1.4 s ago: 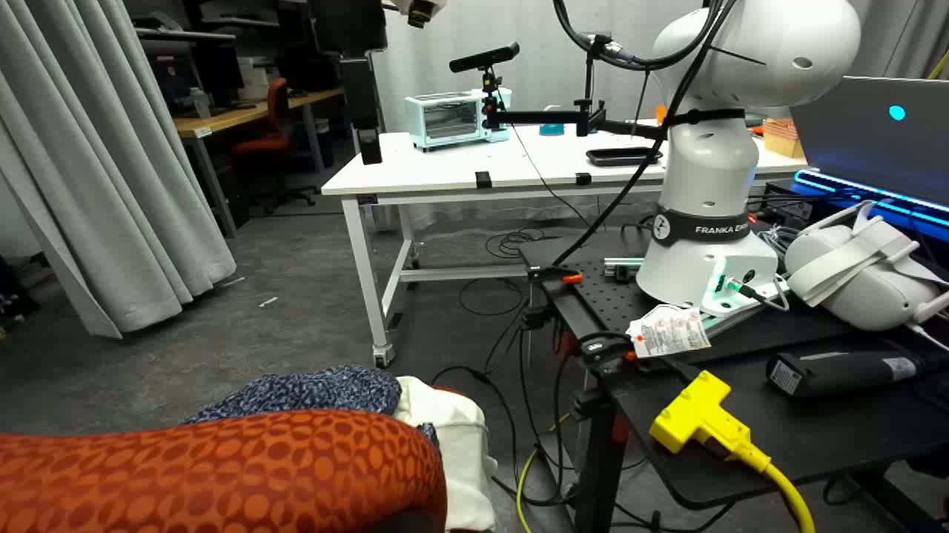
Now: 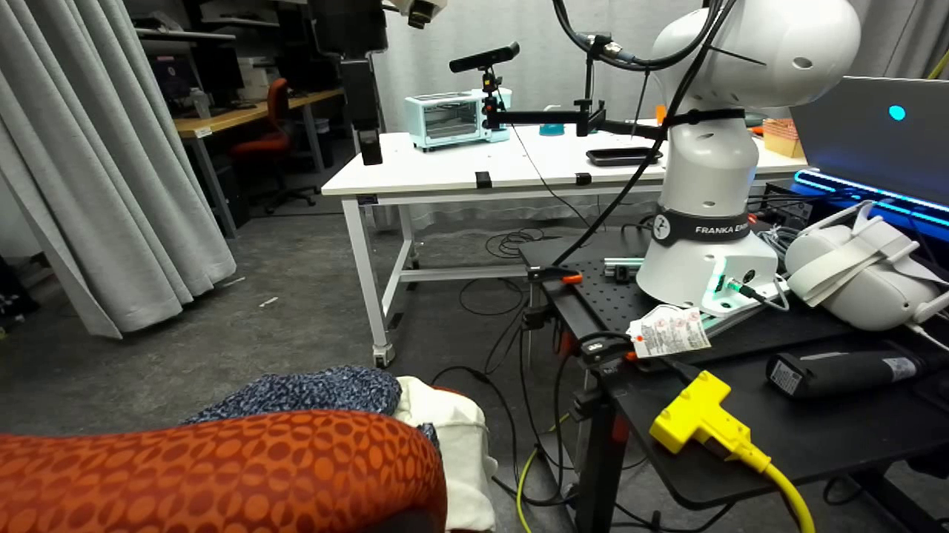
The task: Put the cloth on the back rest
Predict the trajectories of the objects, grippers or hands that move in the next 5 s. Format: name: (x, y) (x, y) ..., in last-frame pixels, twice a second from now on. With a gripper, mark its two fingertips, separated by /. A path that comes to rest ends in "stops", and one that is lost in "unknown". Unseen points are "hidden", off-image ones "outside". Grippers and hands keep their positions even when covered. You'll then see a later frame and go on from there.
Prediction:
gripper: (372, 151)/(373, 163) (372, 151)/(373, 163) (374, 167)/(377, 183) (361, 271)/(363, 310) (351, 282)/(350, 324) (330, 273)/(318, 311) (305, 318)/(282, 355) (290, 339)/(259, 374) (297, 383)/(264, 415) (281, 407)/(263, 427) (253, 404)/(252, 405)

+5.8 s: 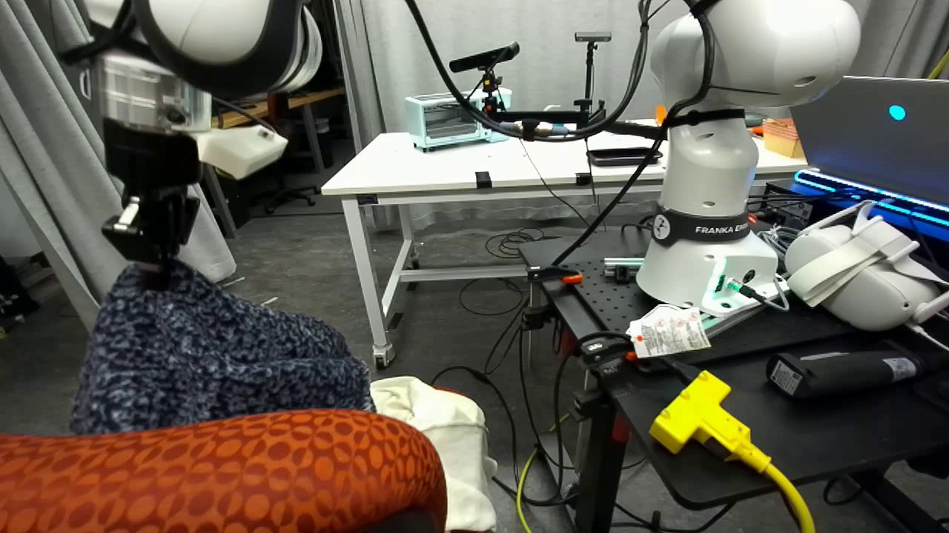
blue speckled knit cloth: (218, 376) (144, 305) (117, 270) (109, 321) (103, 368) (101, 381) stops
gripper: (159, 283)/(157, 284) (1, 98)/outside outside outside outside outside outside outside (64, 148)/(53, 207) (229, 203)/(220, 243) (276, 243)/(271, 282)

